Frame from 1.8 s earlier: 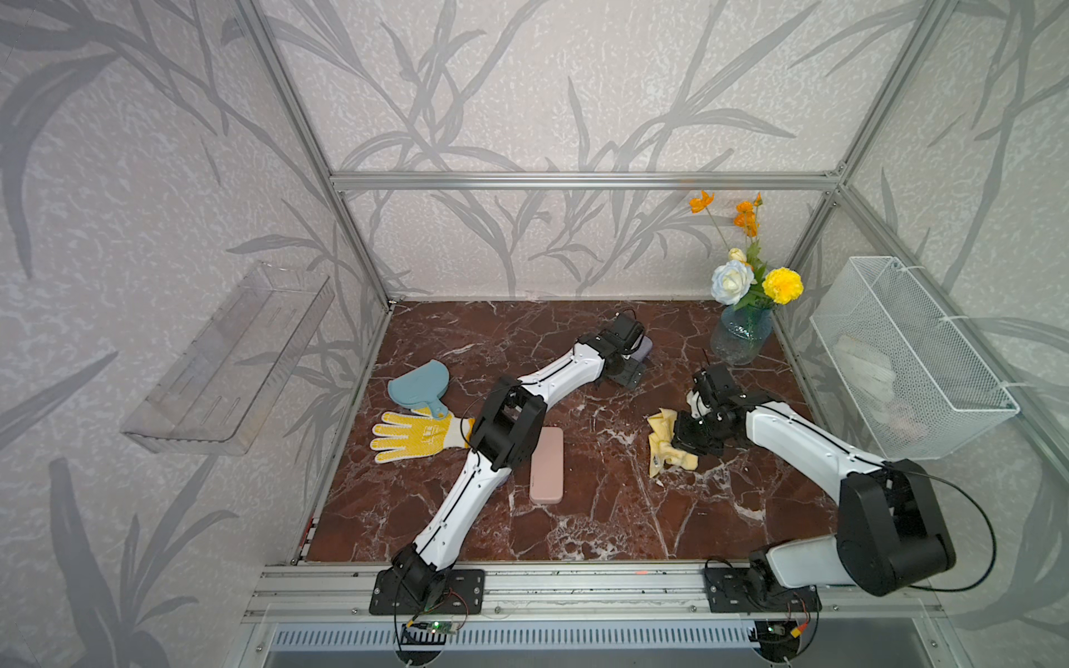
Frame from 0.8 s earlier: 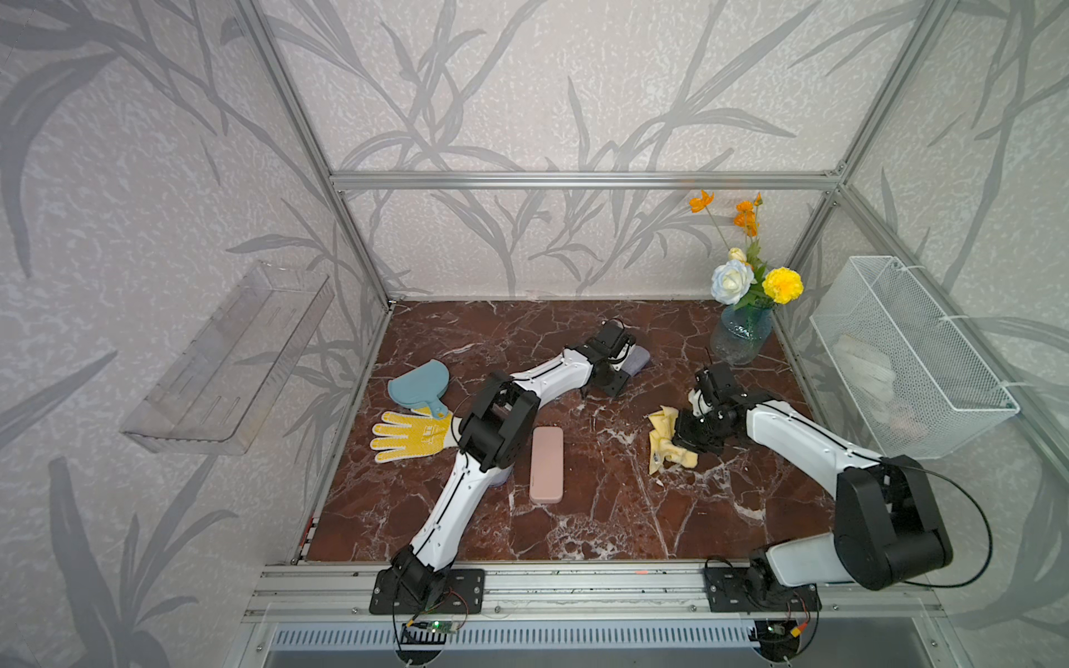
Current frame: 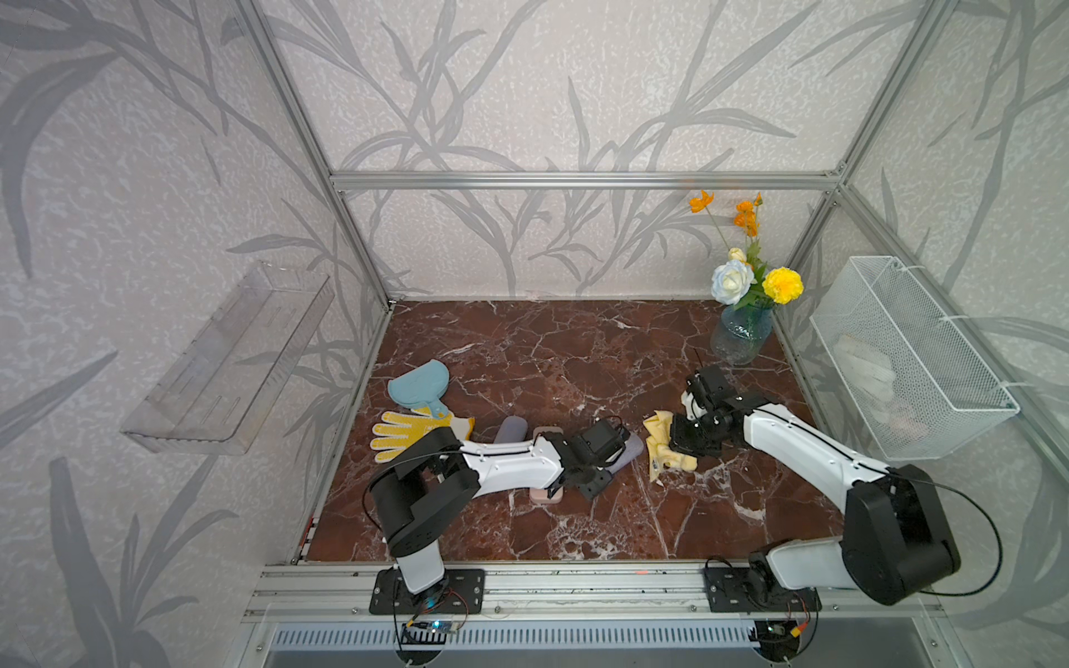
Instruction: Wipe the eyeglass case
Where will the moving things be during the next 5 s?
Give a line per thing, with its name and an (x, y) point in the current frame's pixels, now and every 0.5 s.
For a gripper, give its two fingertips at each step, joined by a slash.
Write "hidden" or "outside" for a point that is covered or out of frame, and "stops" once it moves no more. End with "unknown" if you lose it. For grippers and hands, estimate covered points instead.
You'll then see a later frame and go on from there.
grey-purple eyeglass case: (620, 456) (620, 453) (615, 454) (613, 459) (605, 473) (605, 471) (605, 470) (605, 469) (614, 465) stops
yellow cloth: (668, 444) (668, 443) (640, 448) (651, 444) (620, 461) (620, 458) (620, 455) (620, 453) (635, 447) (630, 447) (658, 438)
robot's right gripper: (671, 446)/(674, 447) (672, 445)/(675, 445) (639, 449)/(641, 450) (652, 444)/(655, 444) (620, 466)/(623, 467) (648, 441)/(651, 441) (644, 454)/(647, 455) (623, 454)/(626, 455) (658, 431)/(661, 431) (627, 452)/(629, 453) (623, 448)/(625, 449)

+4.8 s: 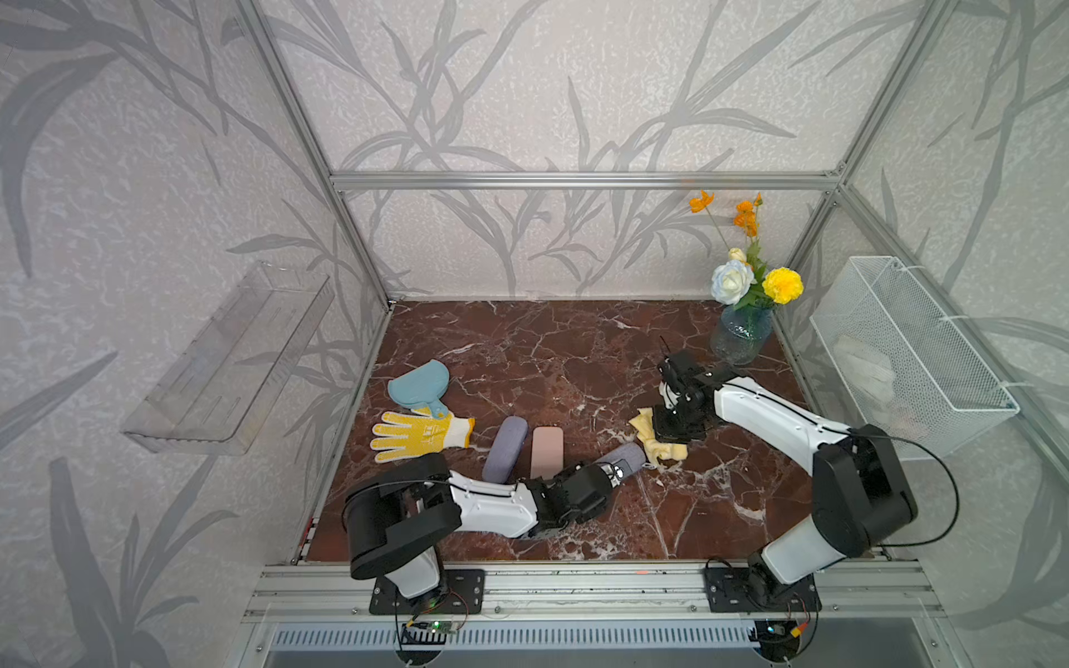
yellow cloth: (658, 438) (658, 440) (658, 442) (658, 444) (604, 449) (640, 437) (633, 437) (628, 433) (640, 424) stops
robot's right gripper: (658, 439)/(661, 440) (617, 457)/(620, 457) (631, 435)/(633, 434) (659, 444)/(662, 444) (594, 447)/(597, 446) (636, 442)/(639, 442) (610, 438)/(613, 438) (658, 434)/(660, 434) (641, 436)/(644, 435) (636, 452)/(638, 452) (640, 414)/(643, 414)

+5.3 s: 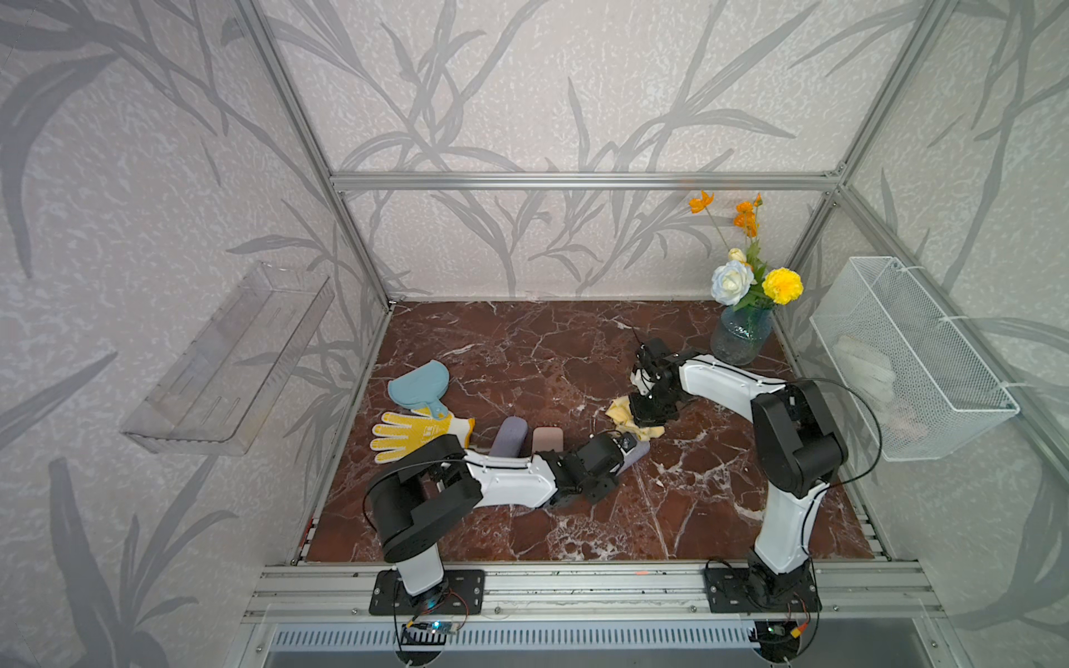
grey-purple eyeglass case: (626, 454) (633, 473) (623, 464) (618, 464) (621, 469) (631, 475) (624, 473) (623, 473) (635, 460) (646, 456) (653, 476)
yellow cloth: (633, 419) (649, 438) (668, 454) (636, 469) (653, 453) (677, 439) (659, 463) (638, 470) (663, 455) (687, 441) (675, 430)
robot's left gripper: (597, 459)/(612, 480) (603, 471)/(616, 493) (602, 466)/(616, 485) (601, 471)/(615, 488) (603, 472)/(617, 488) (604, 480)/(618, 495) (602, 478)/(616, 492) (602, 477)/(617, 490) (602, 468)/(618, 481) (623, 464)/(642, 479) (632, 480)/(659, 498)
robot's right gripper: (635, 429)/(638, 429) (648, 448)/(650, 448) (670, 460)/(673, 460) (631, 477)/(633, 477) (659, 449)/(662, 450) (658, 457)/(660, 457) (686, 457)/(689, 457) (640, 475)/(643, 476) (684, 438)/(687, 438) (689, 446)/(692, 447) (677, 437)/(680, 437)

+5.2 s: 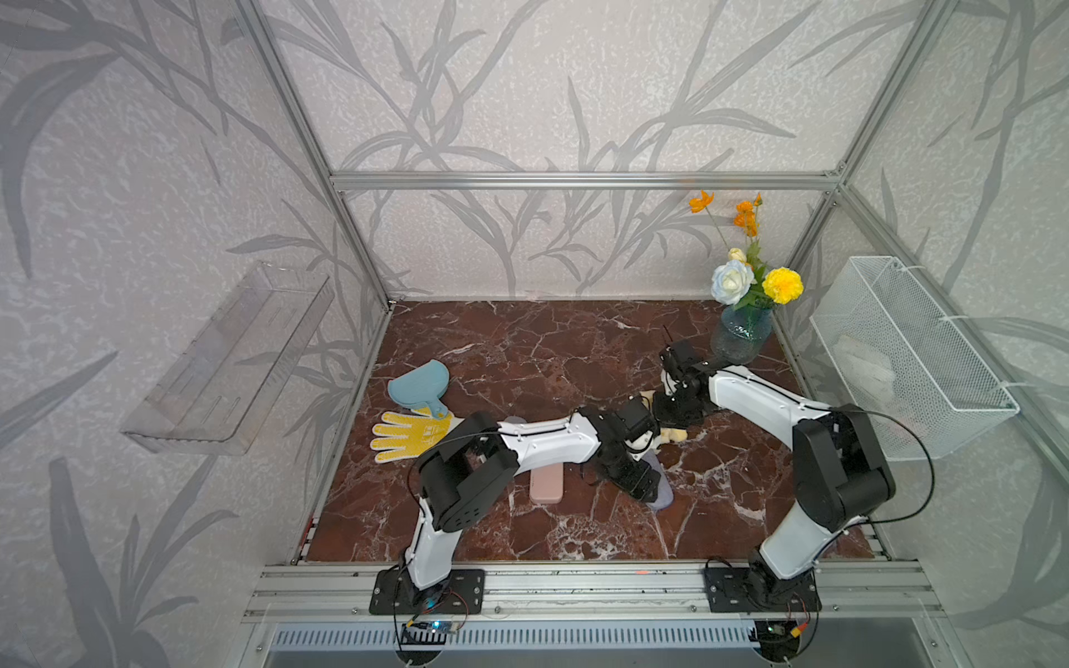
grey-purple eyeglass case: (656, 481) (656, 471) (653, 465) (652, 466) (653, 469) (645, 473) (640, 473) (635, 470) stops
yellow cloth: (665, 419) (670, 409) (694, 451) (702, 467) (700, 464) (678, 466) (667, 459) (665, 441) (670, 442) stops
robot's left gripper: (627, 482)/(656, 499) (617, 454)/(644, 474) (617, 457)/(640, 482) (614, 466)/(636, 496) (618, 467)/(634, 498) (625, 470)/(635, 494) (623, 467)/(633, 491) (614, 468)/(625, 492) stops
robot's right gripper: (658, 424)/(660, 425) (670, 412)/(672, 412) (706, 468)/(708, 469) (703, 469)/(706, 470) (702, 467)/(705, 468) (685, 461)/(688, 462) (692, 464)/(695, 465) (653, 456)/(656, 457) (696, 445)/(699, 446) (665, 460)/(667, 461) (648, 452)/(650, 452)

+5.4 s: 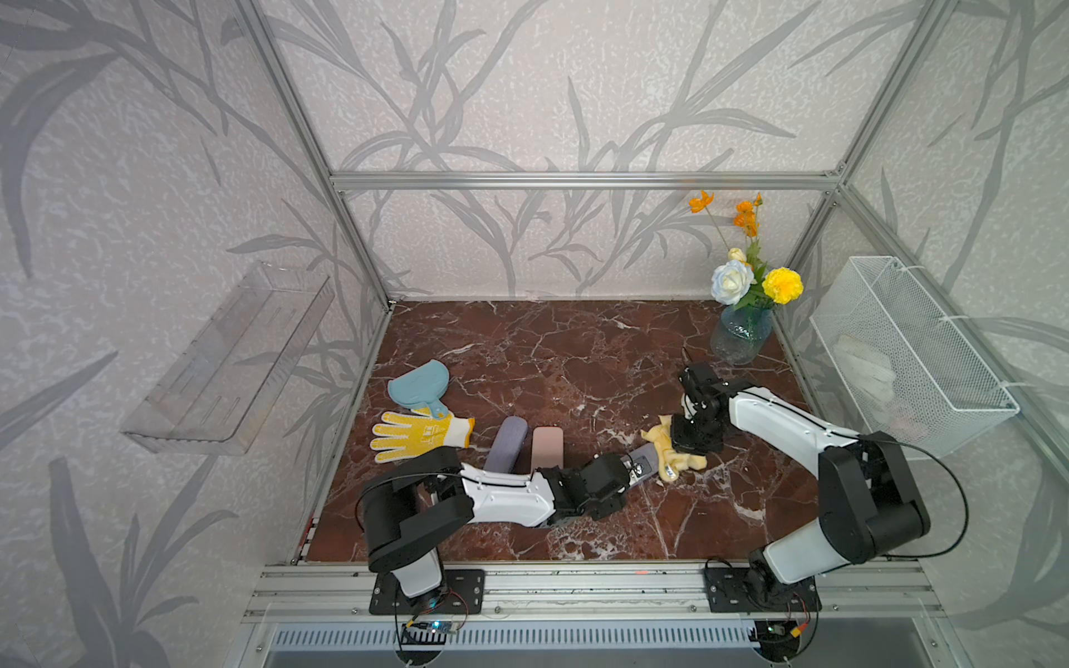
yellow cloth: (673, 449) (683, 436) (664, 442) (628, 442) (632, 441) (642, 439) (644, 439) (620, 446) (666, 428) (676, 431) (668, 457)
robot's left gripper: (611, 469)/(622, 493) (610, 469)/(622, 494) (613, 474)/(623, 499) (617, 473)/(623, 495) (613, 470)/(620, 492) (612, 469)/(619, 491) (612, 468)/(620, 489) (612, 468)/(620, 489) (613, 459)/(622, 481) (612, 453)/(623, 476) (616, 449)/(629, 469)
robot's right gripper: (677, 450)/(679, 450) (654, 458)/(656, 459) (676, 428)/(679, 428) (619, 459)/(621, 459) (668, 430)/(671, 430) (630, 454)/(632, 455) (673, 422)/(675, 422) (626, 458)/(628, 458) (693, 445)/(696, 445) (665, 436)/(667, 435) (661, 477)/(664, 477)

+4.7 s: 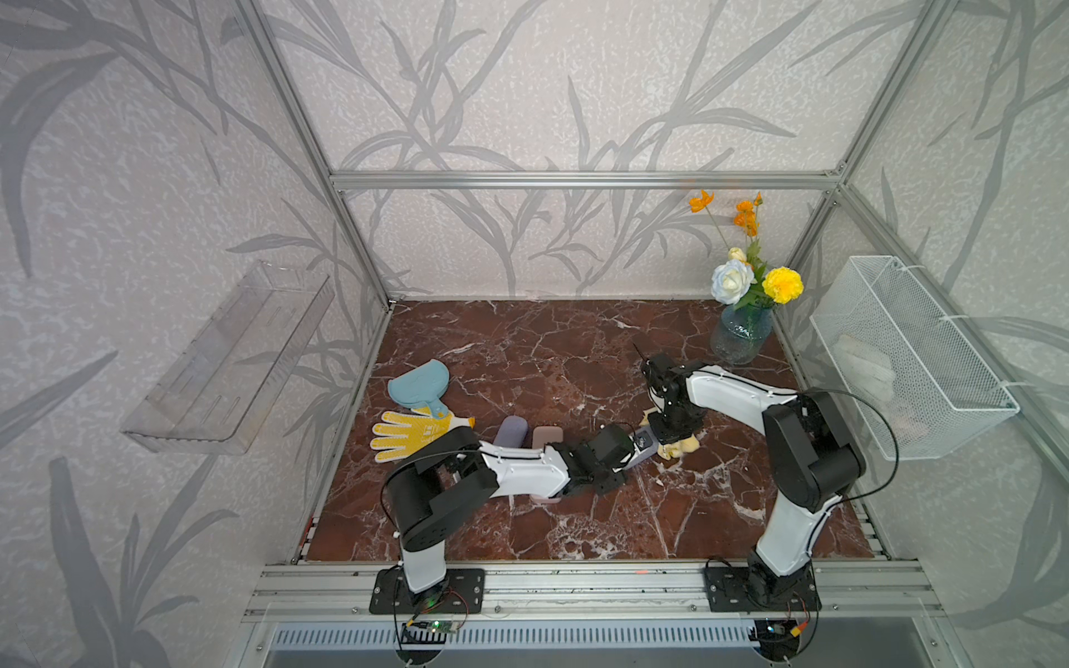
grey-purple eyeglass case: (636, 446) (644, 440) (648, 453) (636, 459) (628, 460) (630, 463) (630, 466) (649, 466) (647, 460) (640, 455) (640, 466)
yellow cloth: (673, 436) (665, 470) (688, 420) (674, 452) (653, 458) (661, 442) (655, 454) (690, 447) (659, 486) (664, 451) (670, 411)
robot's left gripper: (610, 451)/(622, 473) (617, 450)/(630, 469) (619, 461)/(632, 480) (613, 471)/(627, 487) (612, 470)/(627, 482) (613, 476)/(629, 484) (618, 479)/(633, 483) (630, 482)/(643, 482) (633, 474)/(646, 473) (632, 468)/(645, 467) (622, 493)/(637, 493)
robot's right gripper: (667, 443)/(669, 443) (662, 479)/(665, 479) (687, 413)/(690, 413) (668, 453)/(671, 453) (636, 469)/(638, 470) (658, 446)/(661, 447) (649, 447)/(651, 448) (689, 455)/(691, 456) (648, 480)/(650, 481) (655, 459)/(656, 461) (672, 398)/(673, 400)

